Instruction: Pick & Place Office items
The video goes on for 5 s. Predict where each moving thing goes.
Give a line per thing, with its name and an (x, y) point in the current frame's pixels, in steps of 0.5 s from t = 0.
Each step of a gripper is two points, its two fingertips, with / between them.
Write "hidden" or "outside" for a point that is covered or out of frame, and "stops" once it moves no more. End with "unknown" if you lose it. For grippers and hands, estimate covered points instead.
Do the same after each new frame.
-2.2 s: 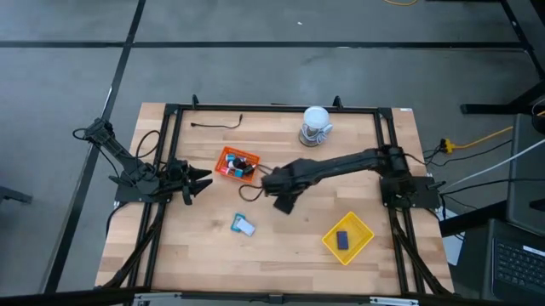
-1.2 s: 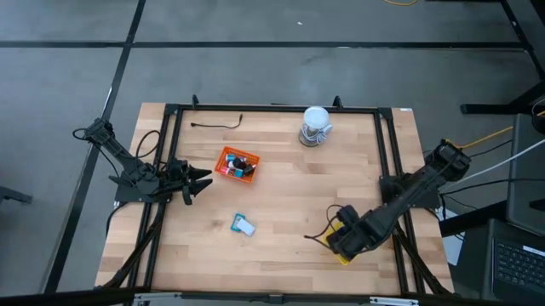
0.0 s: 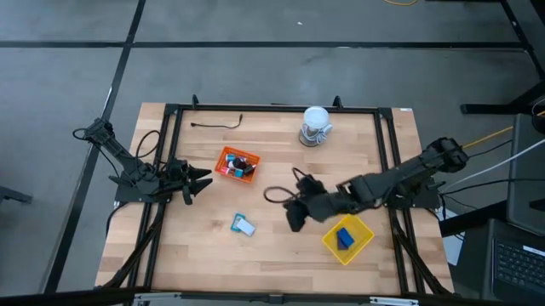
white eraser: (245, 227) (245, 227) (245, 227) hidden hidden hidden (250, 211) (284, 229) (319, 247) (339, 256) (339, 254)
dark navy eraser: (342, 241) (342, 241) (342, 241) (342, 241) (342, 241) (342, 241) (342, 241) hidden hidden hidden (338, 251)
robot's left gripper: (212, 172)/(214, 180) (212, 172)/(214, 180) (215, 188)/(215, 196) (216, 195)/(217, 204) (216, 196)/(217, 204) (216, 195)/(217, 204) (216, 193)/(217, 202) (216, 192)/(217, 201) (216, 192)/(217, 201) (212, 209)/(211, 218) (211, 209)/(212, 217)
robot's right gripper: (285, 205)/(286, 205) (254, 216)/(254, 215) (237, 231)/(242, 221) (241, 235)/(247, 225) (247, 238)/(253, 228) (250, 230)/(255, 223) (251, 216)/(256, 209) (318, 213)/(323, 205) (347, 264)/(353, 257) (348, 269)/(355, 263) (344, 267)/(358, 256)

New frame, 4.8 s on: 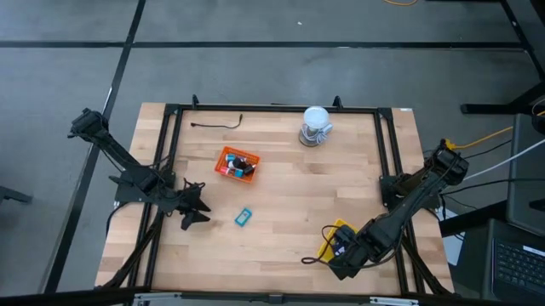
teal eraser: (244, 217) (244, 217) (244, 217) (244, 217) hidden hidden hidden (243, 213) hidden (288, 206) (322, 204)
robot's left gripper: (211, 211)/(211, 220) (217, 194)/(220, 201) (226, 191)/(229, 197) (239, 194)/(246, 203) (243, 214)/(252, 223) (240, 216)/(251, 223) (250, 204)/(261, 213) (240, 203)/(251, 214) (240, 207)/(250, 217) (259, 211)/(264, 216) (320, 195)/(321, 199)
robot's right gripper: (346, 265)/(354, 260) (337, 260)/(351, 250) (317, 207)/(328, 203) (320, 167)/(332, 163) (331, 155)/(340, 147) (334, 153)/(343, 143) (333, 152)/(342, 142) (333, 150)/(342, 141) (333, 149)/(342, 140) (333, 128)/(341, 120) (371, 105)/(378, 98)

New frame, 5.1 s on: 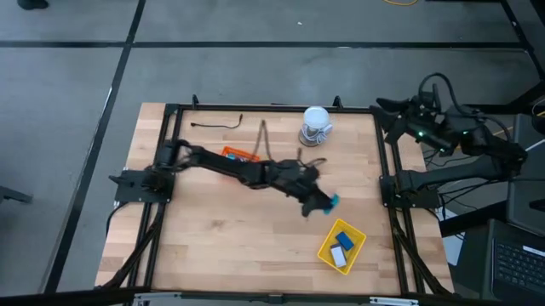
teal eraser: (330, 204) (349, 241) stops
robot's left gripper: (330, 201)/(331, 206) (350, 239)/(350, 243) (352, 233)/(353, 246) (366, 204)/(364, 219) (335, 136)/(332, 149) (263, 124)/(255, 147) (195, 133)/(188, 153) (197, 149)/(193, 164) (214, 175)/(206, 188) (215, 186)/(207, 198) (216, 186)/(209, 201)
robot's right gripper: (370, 107)/(377, 100) (367, 112)/(374, 104) (366, 114)/(372, 106) (366, 117)/(369, 107) (366, 123)/(363, 118) (390, 146)/(383, 128) (406, 150)/(401, 135) (403, 149)/(399, 134) (358, 169)/(355, 156) (344, 186)/(341, 174) (344, 188)/(340, 176)

